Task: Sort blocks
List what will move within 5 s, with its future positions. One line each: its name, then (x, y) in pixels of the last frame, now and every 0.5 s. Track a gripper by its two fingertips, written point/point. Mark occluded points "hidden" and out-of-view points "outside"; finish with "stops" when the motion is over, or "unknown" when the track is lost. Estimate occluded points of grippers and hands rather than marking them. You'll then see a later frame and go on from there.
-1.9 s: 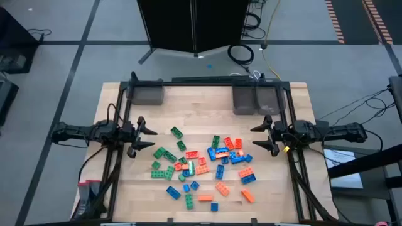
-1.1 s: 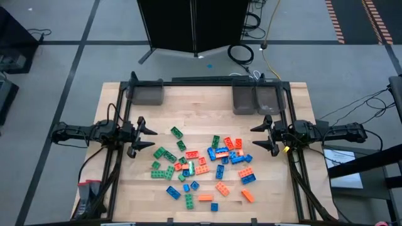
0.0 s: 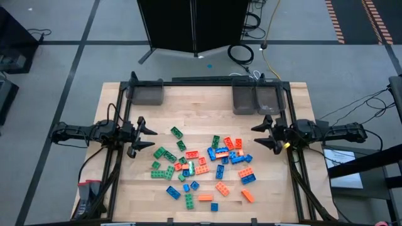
long blue brick: (237, 160) (237, 160) (237, 160) hidden hidden hidden hidden hidden hidden (268, 99) hidden
robot's left gripper: (157, 135)/(154, 144) (155, 133)/(152, 142) (154, 128)/(151, 132) (155, 123)/(152, 127) (156, 123)/(154, 127) stops
robot's right gripper: (254, 140)/(251, 130) (292, 97)/(286, 86) (238, 183)/(238, 173) (244, 173)/(245, 160) (236, 168)/(234, 156) (235, 163)/(234, 158) (230, 160)/(230, 157) (250, 112)/(252, 110) (266, 91)/(268, 90) (261, 91)/(270, 89) (226, 97)/(234, 92)

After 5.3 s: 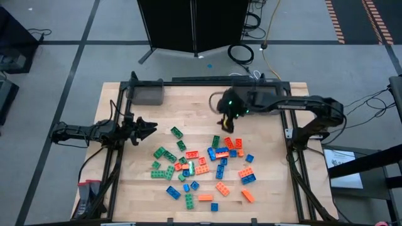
long orange brick: (229, 143) (229, 143) (229, 143) (229, 139) (227, 129) (233, 113) (246, 92) (242, 94) (237, 95) stops
robot's right gripper: (217, 124)/(219, 113) (223, 137)/(228, 129) (224, 142)/(231, 134) (230, 142)/(233, 139) (220, 134)/(223, 130) (231, 93)/(234, 90) (240, 89)/(244, 86) (229, 98)/(237, 92) (240, 138)/(246, 129) (236, 144)/(242, 137) (243, 144)/(247, 139)

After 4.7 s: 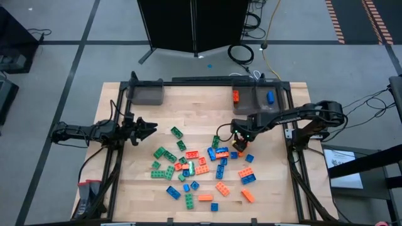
orange brick: (242, 143) hidden hidden hidden (247, 99) hidden (247, 99) stops
small orange brick: (241, 153) (241, 153) (241, 153) (241, 153) (241, 153) (241, 153) hidden hidden (281, 133) stops
robot's right gripper: (240, 145)/(246, 138) (241, 142)/(244, 139) (234, 99)/(237, 97) (245, 93)/(249, 91) (235, 101)/(244, 95) (236, 141)/(243, 134) (235, 150)/(244, 145) (238, 156)/(245, 152) (243, 152)/(243, 152) (249, 158)/(250, 157) (252, 164)/(261, 155)

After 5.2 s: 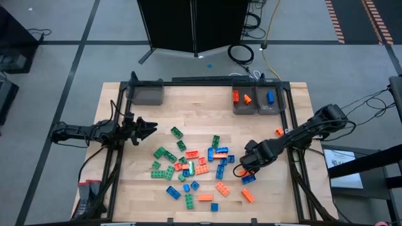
robot's right gripper: (255, 165)/(264, 155) (255, 167)/(261, 161) (253, 157)/(257, 155) (259, 118)/(263, 117) (269, 99)/(273, 99) (267, 99)/(281, 97) (283, 110)/(284, 110) (283, 122)/(283, 122) (283, 125)/(283, 125) (284, 127)/(284, 127) (280, 133)/(280, 133)

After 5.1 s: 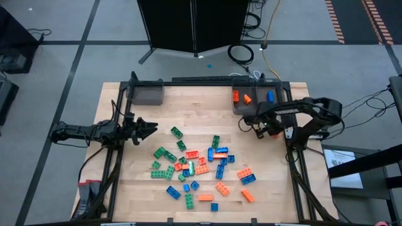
small orange brick: (276, 135) (267, 139) (257, 144) (248, 147) (245, 141) (237, 120) (244, 99) hidden (242, 98) stops
robot's right gripper: (276, 134)/(276, 134) (248, 131)/(248, 131) (247, 140)/(250, 132) (249, 144)/(251, 135) (248, 139)/(249, 137) (235, 103)/(236, 100) (243, 94)/(248, 90) (232, 114)/(236, 106) (247, 162)/(247, 152) (247, 172)/(248, 162) (245, 169)/(247, 159)

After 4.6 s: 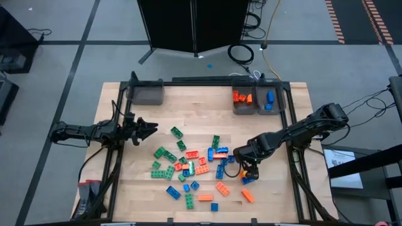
long orange brick: (244, 173) (244, 173) (244, 173) (242, 162) (241, 158) (241, 159) hidden hidden hidden (246, 106) (246, 106)
robot's right gripper: (248, 171)/(249, 161) (245, 170)/(246, 160) (246, 171)/(246, 161) (243, 158)/(245, 149) (240, 161)/(240, 150) (238, 162)/(239, 152) (239, 158)/(240, 153) (233, 120)/(235, 116) (244, 94)/(247, 91) (235, 103)/(242, 96) (244, 162)/(243, 153)

